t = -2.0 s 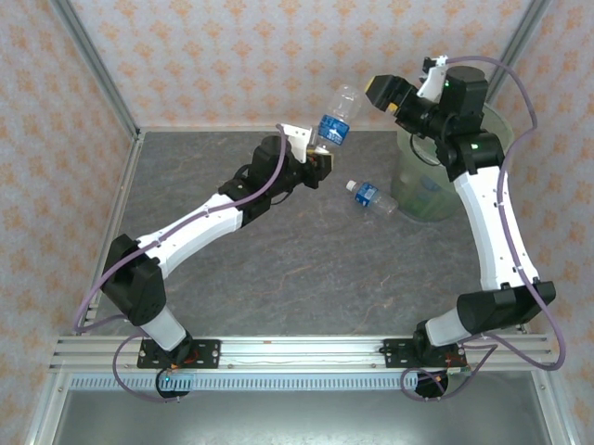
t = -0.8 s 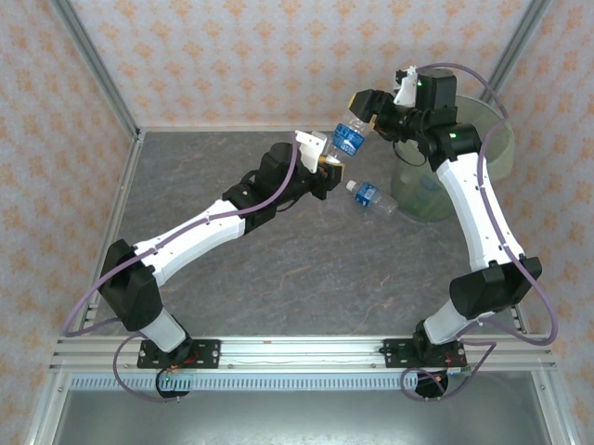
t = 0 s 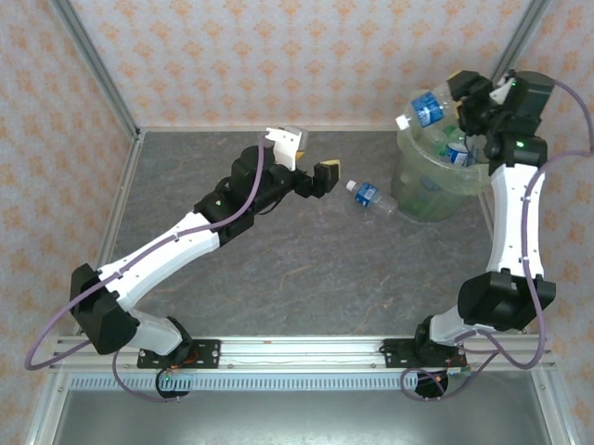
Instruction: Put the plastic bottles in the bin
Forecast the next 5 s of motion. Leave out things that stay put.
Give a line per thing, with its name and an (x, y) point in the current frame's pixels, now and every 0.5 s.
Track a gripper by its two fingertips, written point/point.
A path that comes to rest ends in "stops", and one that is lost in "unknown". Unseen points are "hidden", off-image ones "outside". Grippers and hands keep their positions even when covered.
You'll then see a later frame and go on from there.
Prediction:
clear plastic bottle with blue label: (434, 105) (477, 107) (480, 101) (447, 109) (437, 113) (430, 114) (425, 117) stops
robot's left gripper: (304, 149)/(336, 162) (292, 160)/(324, 172) (288, 163)/(320, 173) (285, 161)/(317, 171) (285, 161)/(317, 170) (285, 162)/(317, 170) (284, 161)/(316, 169) (284, 163)/(316, 169) (306, 187)/(329, 182) (327, 194)/(341, 182) (341, 185)/(350, 173)
robot's right gripper: (448, 81)/(453, 100) (502, 88)/(501, 109) (505, 88)/(502, 108) (491, 70)/(492, 107) (490, 58)/(498, 93) (440, 55)/(454, 84) (437, 74)/(453, 102) (432, 56)/(451, 84) (437, 68)/(461, 94) (440, 108)/(465, 132) (442, 113)/(467, 137)

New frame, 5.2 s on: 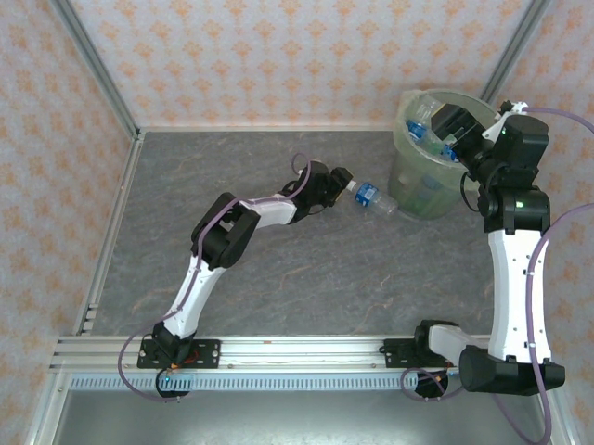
clear plastic bottle with blue label: (374, 198) (374, 198) (376, 198) (375, 198) (369, 200) (356, 167) (353, 146) (343, 128) (342, 128) (343, 127) (364, 121)
robot's left gripper: (340, 189)/(349, 176) (346, 187)/(353, 175) (351, 187)/(358, 176) (352, 184)/(358, 175) (346, 185)/(348, 180) (330, 157)/(330, 152) (326, 143)/(323, 137) (317, 127)/(313, 121) (315, 127)/(312, 122) (315, 129)/(310, 121) (308, 135)/(297, 108)
robot's right gripper: (442, 113)/(467, 137) (442, 113)/(468, 137) (441, 113)/(467, 137) (441, 113)/(467, 137) (441, 112)/(466, 137) (429, 113)/(450, 136) (380, 114)/(397, 132) (366, 118)/(383, 137) (352, 119)/(367, 135) (350, 120)/(362, 133) (362, 114)/(374, 127)

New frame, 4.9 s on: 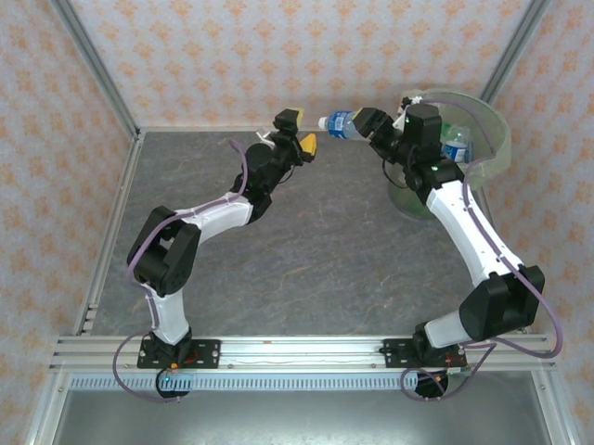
clear plastic bottle with blue label: (351, 125) (416, 105) (473, 96) (492, 111) (487, 128) (479, 141) (477, 143) (476, 144) hidden (476, 144) (476, 144)
robot's left gripper: (311, 133)/(300, 110) (303, 144)/(301, 116) (294, 145)/(303, 119) (283, 144)/(299, 122) (275, 142)/(293, 120) (275, 142)/(292, 120) (274, 143)/(292, 122) (269, 147)/(291, 129) (237, 143)/(266, 126) (217, 158)/(247, 139) (203, 167)/(236, 153)
robot's right gripper: (357, 117)/(370, 130) (421, 91)/(434, 107) (487, 84)/(503, 102) (503, 100)/(520, 118) (489, 112)/(507, 129) (485, 105)/(513, 130) (478, 103)/(505, 131) (455, 120)/(481, 146) (432, 111)/(460, 134) (381, 129)/(412, 141) (350, 165)/(381, 170)

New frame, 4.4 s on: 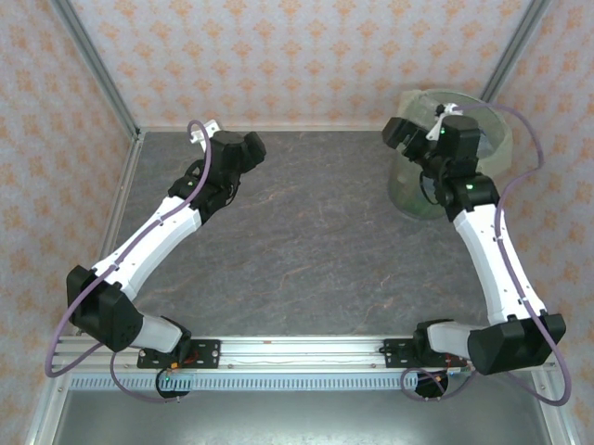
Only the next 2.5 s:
robot's left gripper: (220, 158)/(250, 140) (209, 160)/(242, 144) (176, 205)/(212, 195) (142, 236)/(174, 222) (163, 211)/(196, 202) (165, 207)/(198, 199)
robot's right gripper: (392, 125)/(422, 139) (354, 152)/(386, 158) (364, 208)/(397, 211) (409, 213)/(441, 226) (409, 205)/(440, 216) (405, 203)/(437, 212)

